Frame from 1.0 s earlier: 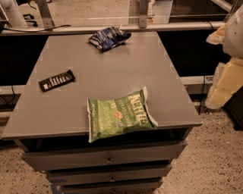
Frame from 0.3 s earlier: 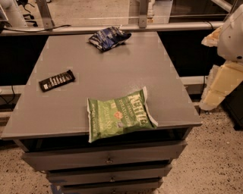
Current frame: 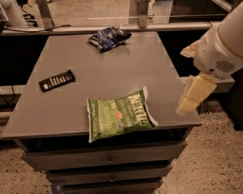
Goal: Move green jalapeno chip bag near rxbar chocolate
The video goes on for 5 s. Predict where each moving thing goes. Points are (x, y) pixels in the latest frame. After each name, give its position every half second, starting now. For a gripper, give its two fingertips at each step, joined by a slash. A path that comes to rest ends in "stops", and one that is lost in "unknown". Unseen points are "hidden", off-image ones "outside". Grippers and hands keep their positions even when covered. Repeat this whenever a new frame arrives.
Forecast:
green jalapeno chip bag: (119, 115) (119, 115) (119, 115) (118, 113) (119, 100) (120, 75) (117, 49) (109, 47) (103, 52) (101, 59) (100, 67)
robot gripper: (180, 113)/(181, 53) (149, 117)/(156, 66) (133, 122)/(143, 78) (128, 120)/(137, 86) (126, 107)/(132, 92) (128, 79)/(132, 70) (126, 52)/(129, 45) (116, 50)/(120, 43) (110, 54)/(114, 47) (108, 62)/(112, 55) (107, 69)/(111, 62)

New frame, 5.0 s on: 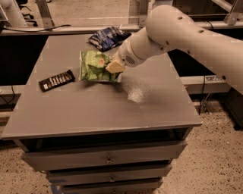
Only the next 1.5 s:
green jalapeno chip bag: (100, 67) (98, 75) stops
robot gripper: (107, 69)/(111, 62) (102, 81)/(113, 58) (110, 82)/(126, 45) (119, 79)/(137, 37)

